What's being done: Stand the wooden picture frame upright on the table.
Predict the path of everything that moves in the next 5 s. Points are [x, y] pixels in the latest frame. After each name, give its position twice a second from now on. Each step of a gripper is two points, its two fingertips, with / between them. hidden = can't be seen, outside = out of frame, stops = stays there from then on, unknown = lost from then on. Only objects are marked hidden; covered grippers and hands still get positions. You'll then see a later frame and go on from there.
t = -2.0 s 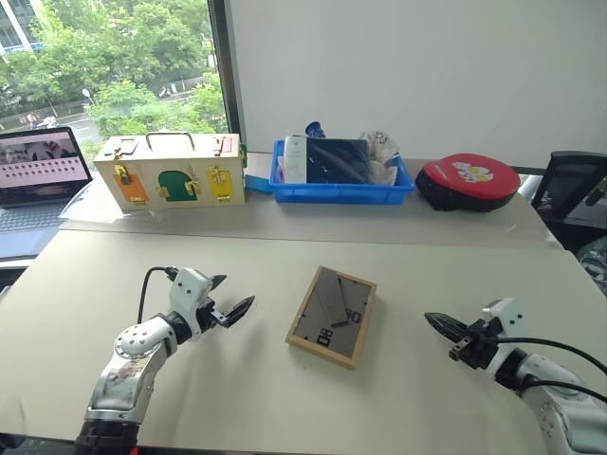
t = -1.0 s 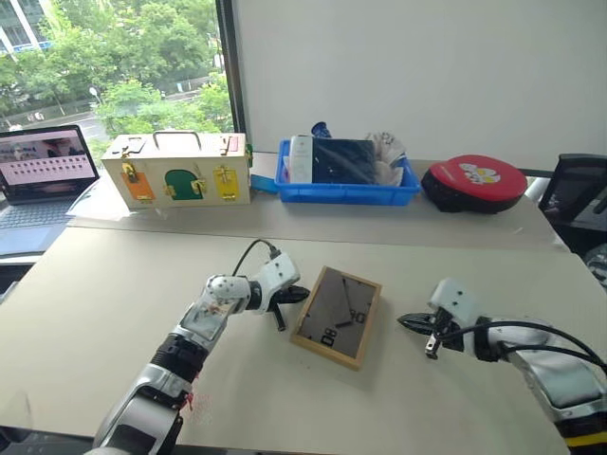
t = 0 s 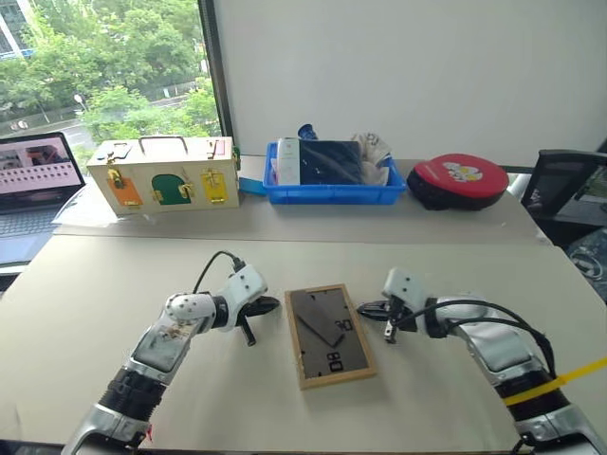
wooden picture frame: [329, 335] [330, 335] [332, 335] [328, 335] [324, 335] [319, 335] [319, 334] [331, 327] [344, 324] [346, 325] [337, 322]
left gripper: [279, 301]/[281, 304] [270, 297]/[272, 300] [280, 300]/[282, 303] [284, 300]/[286, 302] [272, 311]/[275, 311] [260, 321]/[264, 321] [273, 341]/[279, 341] [303, 341]/[316, 338] [311, 337]/[327, 333] [304, 333]/[317, 330] [313, 336]/[324, 331]
right gripper: [356, 310]/[358, 308] [379, 344]/[381, 342] [368, 349]/[370, 348] [367, 351]/[369, 349] [374, 349]/[376, 347] [380, 346]/[382, 345] [381, 347]/[383, 345] [362, 337]/[364, 336] [351, 337]/[354, 335] [393, 327]/[395, 325] [374, 330]/[376, 329]

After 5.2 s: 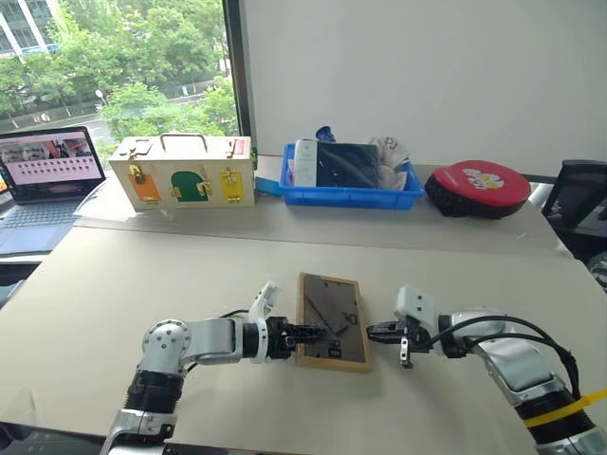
wooden picture frame: [333, 321] [327, 294] [320, 285] [317, 298] [305, 274] [320, 279] [321, 280] [329, 255] [342, 225] [334, 239] [328, 252]
left gripper: [316, 337]/[327, 331] [310, 310]/[318, 306] [304, 301]/[311, 297] [303, 312]/[310, 310] [292, 290]/[298, 284] [303, 292]/[311, 287] [303, 285]/[310, 277] [281, 272]/[292, 270] [253, 267]/[270, 278] [252, 271]/[270, 282] [251, 273]/[270, 283]
right gripper: [366, 332]/[368, 330] [357, 295]/[360, 289] [336, 282]/[344, 264] [324, 302]/[335, 270] [369, 273]/[388, 240] [361, 238]/[365, 265] [349, 241]/[351, 272] [345, 251]/[352, 260] [342, 260]/[354, 251] [335, 273]/[346, 267] [327, 288]/[339, 282]

